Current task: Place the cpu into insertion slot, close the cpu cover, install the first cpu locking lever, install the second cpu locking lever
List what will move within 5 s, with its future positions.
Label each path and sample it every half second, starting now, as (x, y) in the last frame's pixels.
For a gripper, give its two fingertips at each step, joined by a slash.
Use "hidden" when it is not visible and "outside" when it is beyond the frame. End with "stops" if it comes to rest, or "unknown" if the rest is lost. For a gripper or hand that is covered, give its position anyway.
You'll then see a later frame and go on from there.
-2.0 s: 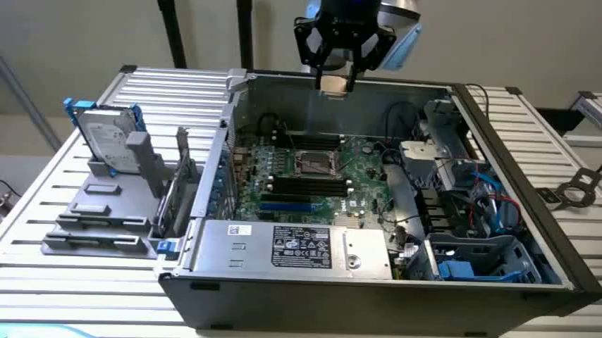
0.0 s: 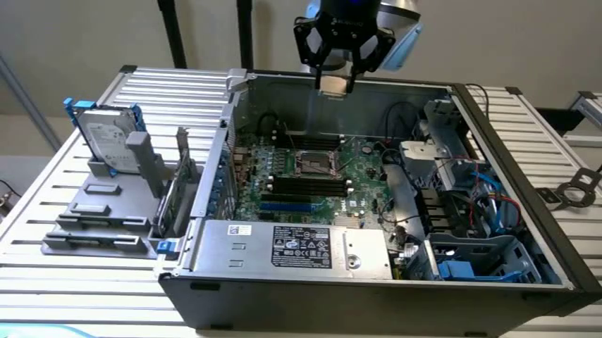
square silver CPU: (333, 85) (333, 87) (334, 87) (334, 88) (334, 89) (334, 91) (334, 92) (335, 93) (335, 95) stops
gripper: (346, 92)/(319, 89) (346, 94)/(319, 90) (346, 96)/(320, 90) (347, 97)/(321, 90) (347, 99)/(322, 91) (347, 100)/(323, 91) (347, 102)/(324, 92) (347, 104)/(325, 92) (347, 105)/(327, 93) stops

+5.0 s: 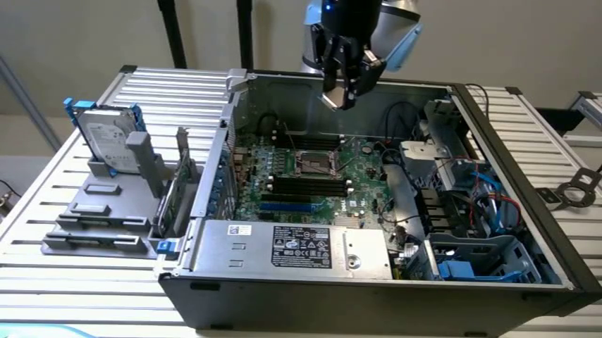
square silver CPU: (336, 99) (336, 100) (337, 102) (338, 106) (339, 109) (340, 112) (340, 114) (340, 114) (339, 115) (337, 116) (331, 120)
gripper: (346, 109)/(330, 95) (345, 111)/(331, 97) (345, 114)/(332, 99) (344, 117)/(334, 102) (342, 121)/(335, 105) (341, 125)/(336, 109) (340, 126)/(337, 110) (340, 126)/(337, 110) (340, 126)/(336, 110) (336, 129)/(334, 113) (331, 131)/(329, 115)

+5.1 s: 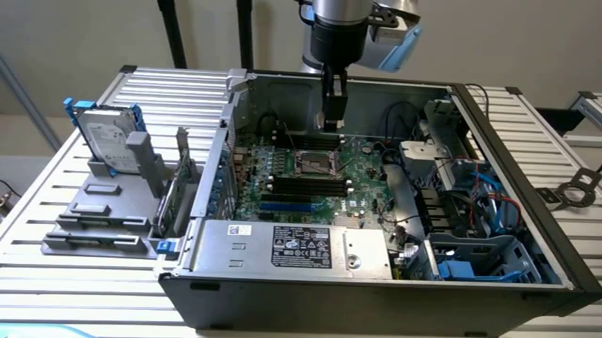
square silver CPU: (330, 120) (327, 123) (325, 126) (323, 130) (321, 134) (320, 137) (319, 140) (318, 145) (318, 148) (318, 152) (318, 153)
gripper: (330, 132)/(328, 116) (327, 135)/(325, 119) (324, 139)/(323, 123) (323, 143)/(322, 127) (322, 147)/(321, 131) (321, 150)/(320, 134) (320, 152)/(319, 137) (319, 156)/(318, 140) (319, 159)/(318, 143) (319, 162)/(318, 147) (319, 166)/(318, 150)

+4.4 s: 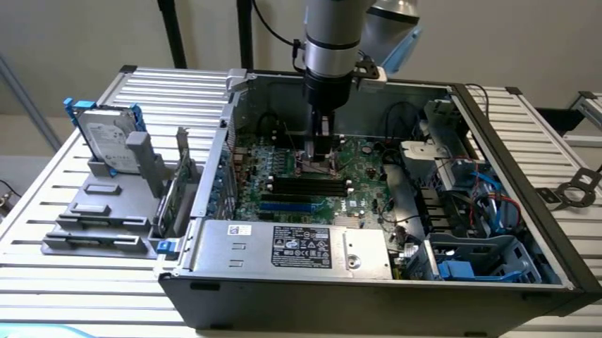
gripper: (319, 162)/(318, 146) (319, 165)/(318, 149) (318, 168)/(317, 152) (318, 170)/(317, 154) stops

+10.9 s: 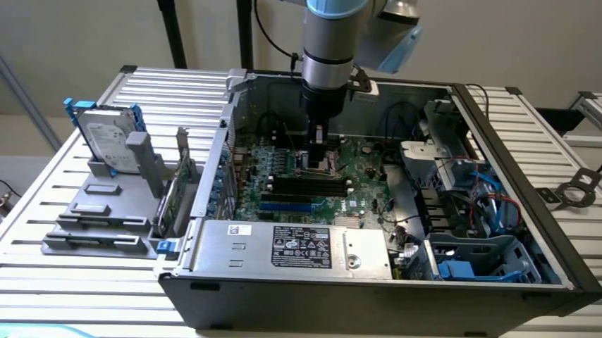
gripper: (314, 170)/(314, 152) (306, 166)/(306, 154) (296, 160)/(296, 156) (291, 157)/(291, 157) (291, 157)/(291, 157) (291, 157)/(291, 157) (291, 157)/(291, 157) (299, 156)/(299, 155) (310, 151)/(310, 151) (322, 145)/(322, 145) (334, 142)/(334, 141)

